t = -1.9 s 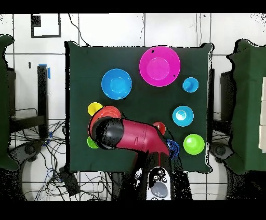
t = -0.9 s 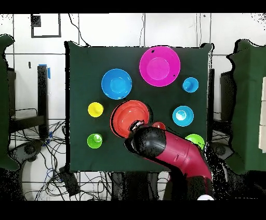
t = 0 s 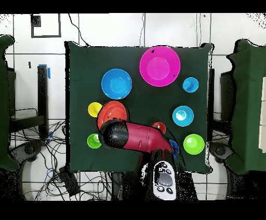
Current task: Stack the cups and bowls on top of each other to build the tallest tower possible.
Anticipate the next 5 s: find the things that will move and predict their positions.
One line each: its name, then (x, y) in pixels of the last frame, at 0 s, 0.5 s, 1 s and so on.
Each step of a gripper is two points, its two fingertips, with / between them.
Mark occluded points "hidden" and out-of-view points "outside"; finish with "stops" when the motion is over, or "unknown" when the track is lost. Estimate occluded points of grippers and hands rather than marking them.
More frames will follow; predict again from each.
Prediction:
large red-orange bowl: (112, 118) (115, 116) (117, 113) (119, 108) (118, 99) (117, 94) (119, 90) (119, 83) (117, 77) (112, 74) (111, 73)
gripper: (126, 126)/(126, 126) (129, 124)/(129, 124) (130, 122)/(130, 122) (133, 116)/(133, 116) (131, 107)/(131, 107) (130, 101)/(130, 101) (133, 100)/(133, 100) (134, 93)/(134, 93) (131, 85)/(131, 85) (124, 81)/(124, 81) (125, 82)/(125, 82)

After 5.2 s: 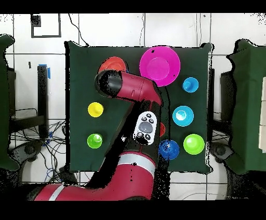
large red-orange bowl: (112, 73) (114, 73) (116, 72) (119, 70) (121, 68) (120, 68) (115, 70) (107, 72) (102, 70) stops
gripper: (125, 82)/(125, 82) (127, 82)/(127, 82) (129, 81)/(129, 81) (132, 79)/(132, 79) (133, 78)/(133, 78) (133, 78)/(133, 78) (129, 79)/(129, 79) (120, 81)/(120, 81) (115, 80)/(115, 80) stops

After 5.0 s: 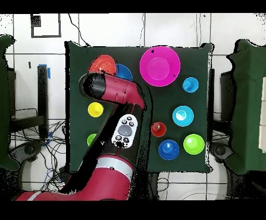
large red-orange bowl: (102, 71) (105, 72) (109, 73) (109, 72) (108, 69) (110, 71) (111, 75) (110, 80) (111, 80) (114, 79) (117, 81)
gripper: (115, 80)/(115, 80) (118, 82)/(118, 82) (122, 84)/(122, 84) (121, 83)/(121, 83) (121, 81)/(121, 81) (123, 82)/(123, 82) (123, 89)/(123, 89) (123, 92)/(123, 92) (124, 89)/(124, 89) (128, 90)/(128, 90) (130, 92)/(130, 92)

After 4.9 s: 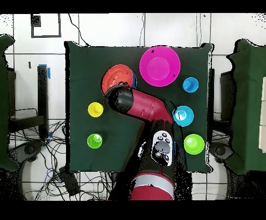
large red-orange bowl: (118, 81) (117, 81) (116, 81) (116, 81) (115, 81) (114, 80) (114, 80) (114, 80) (115, 80) (121, 85) (121, 85)
gripper: (130, 91)/(130, 91) (130, 91)/(130, 91) (129, 91)/(129, 91) (129, 91)/(129, 91) (128, 91)/(128, 91) (127, 90)/(127, 90) (127, 90)/(127, 90) (127, 90)/(127, 90) (127, 90)/(128, 90) (125, 87)/(131, 93) (125, 87)/(131, 93)

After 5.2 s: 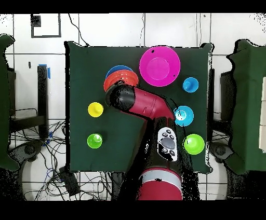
gripper: (125, 87)/(131, 93) (125, 86)/(131, 92) (124, 86)/(131, 92) (137, 87)/(143, 94) (151, 84)/(156, 91) (144, 92)/(150, 98) (136, 95)/(143, 101) (138, 104)/(144, 109) (136, 113)/(143, 118) (144, 114)/(151, 118) (153, 113)/(159, 117)

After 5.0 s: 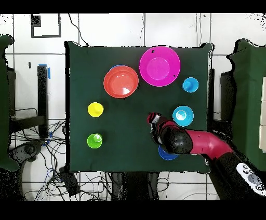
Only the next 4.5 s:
gripper: (152, 113)/(159, 117) (150, 115)/(157, 118) (152, 114)/(159, 117) (152, 113)/(159, 116) (155, 112)/(162, 115) (154, 112)/(161, 116) (155, 111)/(162, 115) (152, 105)/(159, 109) (152, 89)/(158, 93) (161, 80)/(168, 85)

